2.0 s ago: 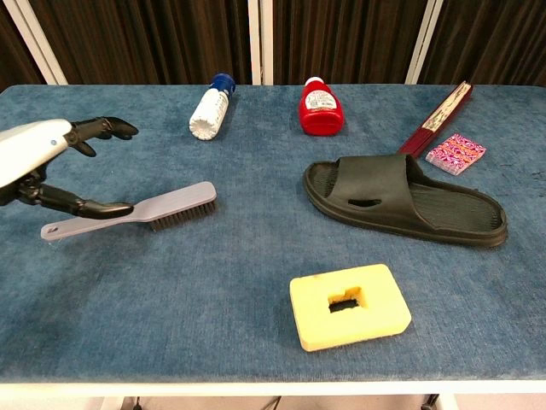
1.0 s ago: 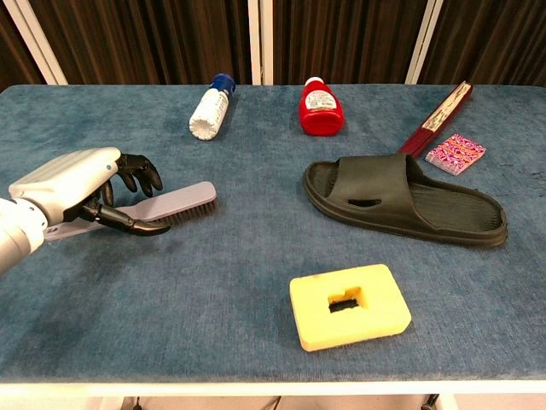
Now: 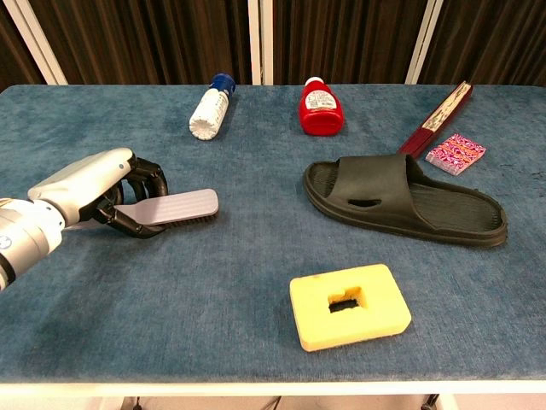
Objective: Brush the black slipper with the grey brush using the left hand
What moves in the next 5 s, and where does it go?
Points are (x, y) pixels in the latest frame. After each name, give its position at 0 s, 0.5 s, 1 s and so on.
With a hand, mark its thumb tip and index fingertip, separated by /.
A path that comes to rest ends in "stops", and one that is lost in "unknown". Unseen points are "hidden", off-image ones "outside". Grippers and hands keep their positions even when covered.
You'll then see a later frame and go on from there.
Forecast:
grey brush: (138, 214) (129, 180) (120, 153) (124, 143) (187, 123) (273, 125) (281, 142) (296, 162) (287, 152) (260, 123) (286, 134)
left robot hand: (165, 228)/(164, 199) (169, 210)/(150, 166) (161, 178)/(127, 140) (152, 151)/(125, 130) (213, 135)/(191, 109) (292, 138)/(278, 112) (297, 156)/(288, 134) (304, 177)/(305, 155) (295, 167)/(296, 146) (269, 138)/(272, 117) (297, 148)/(296, 126)
right robot hand: outside outside outside outside outside (544, 233)/(506, 178) (540, 237)/(491, 188) stops

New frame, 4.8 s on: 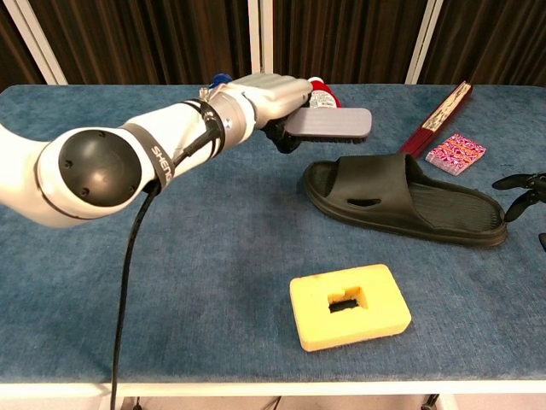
grey brush: (288, 125) (283, 147) (262, 135) (268, 138) (279, 162) (239, 149) (189, 111) (103, 141) (72, 179) (74, 188) (89, 191)
black slipper: (403, 201) (403, 200) (402, 200) (402, 200) (401, 200) (382, 200) (373, 201) stops
left robot hand: (301, 140)/(298, 117) (290, 160)/(293, 139) (271, 150)/(273, 128) (279, 154)/(278, 131) (288, 177)/(291, 155) (247, 162)/(252, 143) (208, 126)/(198, 102) (128, 157)/(112, 133) (97, 195)/(85, 171) (101, 205)/(92, 179) (112, 207)/(104, 181)
right robot hand: (540, 235)/(492, 185) (541, 235)/(493, 186) (540, 235)/(493, 187) (540, 236)/(492, 188) (540, 236)/(493, 188) (541, 235)/(493, 187) (539, 226)/(493, 167) (541, 173)/(518, 88) outside outside outside

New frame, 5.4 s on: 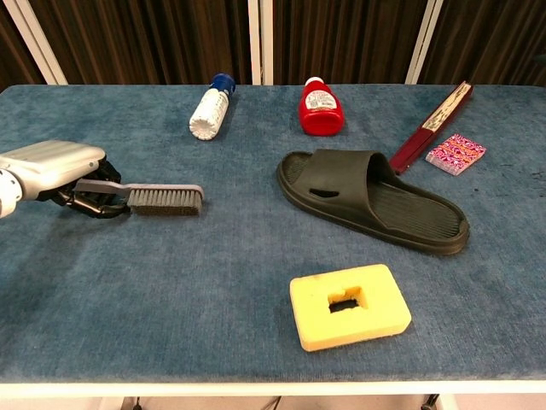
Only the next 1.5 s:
left robot hand: (128, 207)/(117, 183) (129, 201)/(125, 180) (124, 203)/(139, 162) (120, 201)/(134, 141)

